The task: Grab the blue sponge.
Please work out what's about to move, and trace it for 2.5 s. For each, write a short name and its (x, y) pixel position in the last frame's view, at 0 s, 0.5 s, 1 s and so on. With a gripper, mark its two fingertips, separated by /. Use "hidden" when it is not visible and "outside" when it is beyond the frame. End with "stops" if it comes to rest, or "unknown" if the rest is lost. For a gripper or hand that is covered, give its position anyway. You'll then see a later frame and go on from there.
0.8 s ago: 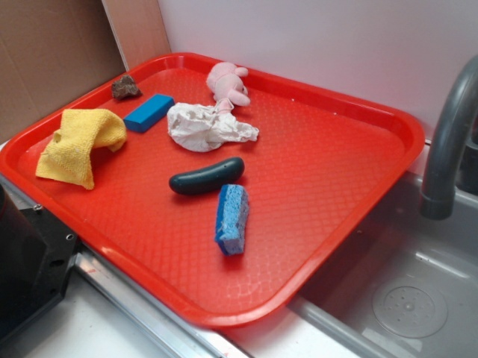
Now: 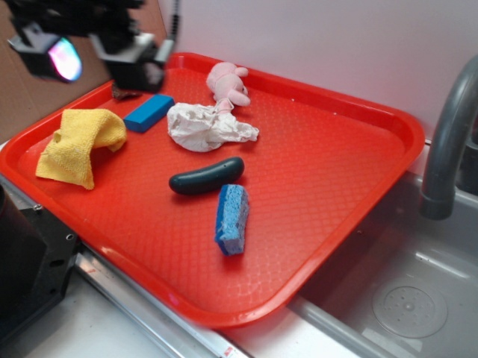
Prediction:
blue sponge: (232, 219) (232, 219) (232, 219) (198, 179) (78, 42) hidden
robot's right gripper: (81, 92)/(142, 102) (192, 171)/(261, 167) (218, 240)/(283, 247) (193, 243)/(228, 250) (62, 86)/(82, 96) outside/(42, 10)

